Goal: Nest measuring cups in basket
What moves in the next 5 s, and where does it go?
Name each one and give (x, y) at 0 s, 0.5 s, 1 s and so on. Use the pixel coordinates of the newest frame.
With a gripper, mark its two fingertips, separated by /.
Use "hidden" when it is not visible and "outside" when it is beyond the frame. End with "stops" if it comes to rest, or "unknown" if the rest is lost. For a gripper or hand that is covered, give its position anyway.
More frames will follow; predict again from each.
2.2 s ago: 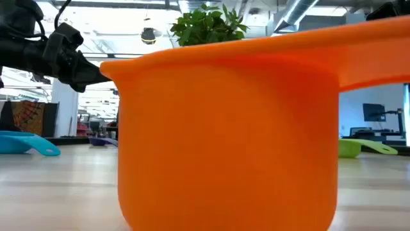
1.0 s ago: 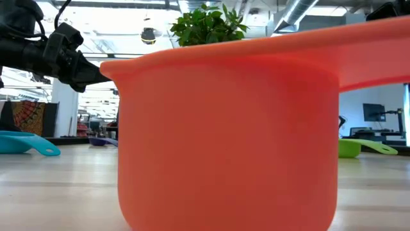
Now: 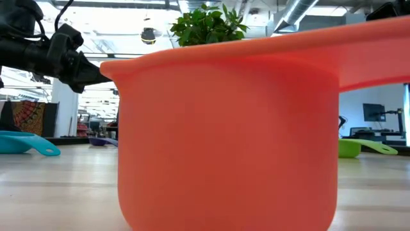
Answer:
left gripper: (116, 80)/(119, 80) (116, 81)/(119, 81) (117, 82)/(120, 82) (119, 78)/(123, 78) (123, 67)/(128, 69) (132, 51)/(130, 47) (86, 51)/(97, 28) (37, 54)/(65, 14) outside outside outside
right gripper: (315, 72)/(318, 72) (315, 73)/(318, 73) (315, 74)/(318, 74) (315, 73)/(318, 73) (314, 69)/(318, 69) (303, 66)/(310, 66) (287, 62)/(294, 62) (274, 58)/(282, 58) (283, 59)/(292, 59) (288, 60)/(298, 60) (291, 60)/(300, 60)

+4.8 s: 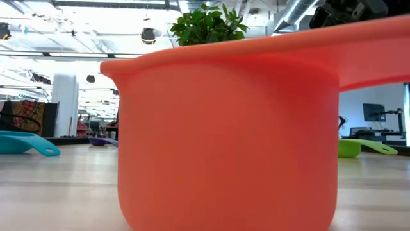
pink measuring cup: hidden hidden (119, 10) (181, 5) (232, 4) (248, 10) (257, 50) (254, 110) (253, 122) stops
left gripper: outside outside outside outside outside outside outside (250, 57)/(269, 41) (270, 49)/(272, 28) (340, 15)/(277, 12) outside
right gripper: (288, 60)/(298, 60) (295, 60)/(304, 60) (318, 49)/(329, 52) (343, 43)/(355, 47) (354, 42)/(367, 46) (357, 42)/(370, 46) (359, 42)/(372, 46) (358, 42)/(371, 46) (356, 42)/(370, 46) (356, 42)/(372, 45) (355, 51)/(379, 38)

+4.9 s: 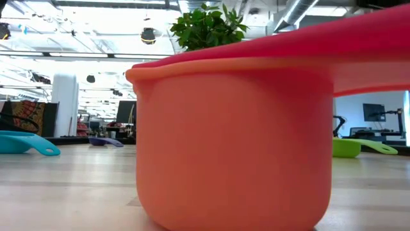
orange measuring cup: (249, 137) (249, 137) (249, 137) (246, 139) (240, 140) (232, 141) stops
pink measuring cup: (253, 122) (253, 122) (253, 122) (249, 127) (243, 130) (235, 132) stops
right gripper: (356, 45)/(378, 42) (354, 73)/(385, 24) (352, 96)/(386, 25) (349, 94)/(350, 84) (341, 78)/(307, 75) (332, 58)/(281, 41) (328, 78)/(323, 69) (319, 99)/(328, 98) (318, 130)/(327, 130) (316, 135)/(322, 135) (311, 137)/(317, 137)

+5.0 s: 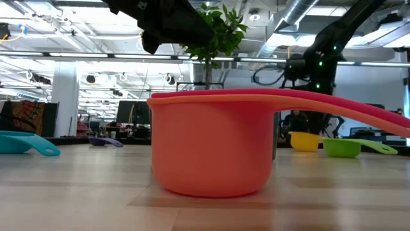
yellow measuring cup: (307, 141) (304, 142) (301, 138) (295, 117) (283, 82) (273, 67) (264, 43) (259, 47) (250, 35) (242, 33) (241, 69)
left gripper: (212, 37)/(209, 35) (212, 40)/(209, 39) (209, 43)/(206, 40) (212, 37)/(208, 38) (224, 19)/(217, 26) (252, 12)/(241, 18) (267, 12)/(255, 22) (255, 35)/(249, 36) (242, 26)/(236, 29) (232, 25)/(226, 28) (237, 53)/(231, 55)
right gripper: (311, 137)/(317, 137) (305, 137)/(311, 137) (302, 131)/(307, 132) (297, 110)/(302, 110) (290, 74)/(294, 75) (283, 60)/(286, 62) (275, 35)/(279, 39) (267, 31)/(272, 34) (278, 25)/(288, 19) (286, 21)/(301, 6) outside

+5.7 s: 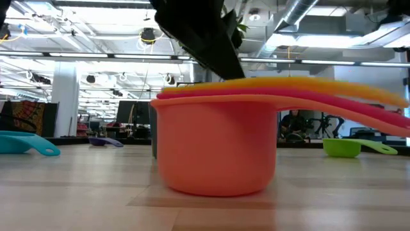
blue measuring cup: hidden hidden hidden hidden hidden hidden (403, 147) (399, 151) (399, 151) (399, 151) (385, 141)
left gripper: (244, 92)/(237, 92) (256, 74)/(250, 71) (291, 39)/(282, 45) (282, 50)/(275, 54) (282, 50)/(275, 54) (285, 49)/(277, 54) (307, 51)/(297, 57) (351, 55)/(339, 64) (374, 64)/(356, 74) (409, 113)/(392, 117) (379, 127)/(369, 129)
right gripper: outside outside outside outside outside outside (390, 116)/(407, 117) (381, 86)/(409, 91) outside outside outside

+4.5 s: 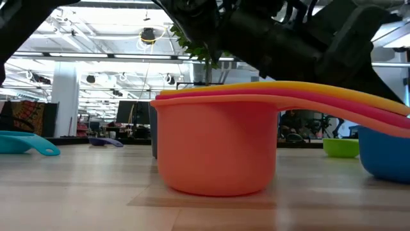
orange measuring cup: (234, 141) (234, 141) (234, 141) (236, 141) (237, 141) (234, 142) (234, 142) (228, 142) stops
pink measuring cup: (238, 133) (238, 133) (238, 133) (239, 133) (240, 133) (237, 133) (237, 133) (231, 133) stops
yellow measuring cup: (240, 123) (240, 123) (240, 123) (242, 119) (242, 117) (239, 125) (239, 125) (232, 125) (231, 125) (231, 125) (234, 126)
blue measuring cup: (399, 151) (385, 141) (333, 75) (274, 42) (239, 66) (235, 69) (234, 67) (226, 80) (229, 76) (229, 77) (233, 78)
left gripper: (409, 113)/(392, 117) (379, 127)/(369, 129) (322, 59)/(313, 62) (256, 26)/(250, 28) (214, 58)/(210, 58) (210, 60)/(205, 60) (200, 58)/(195, 58) (188, 71)/(181, 68) (201, 55)/(193, 53) (202, 57)/(195, 56) (208, 68)/(201, 67)

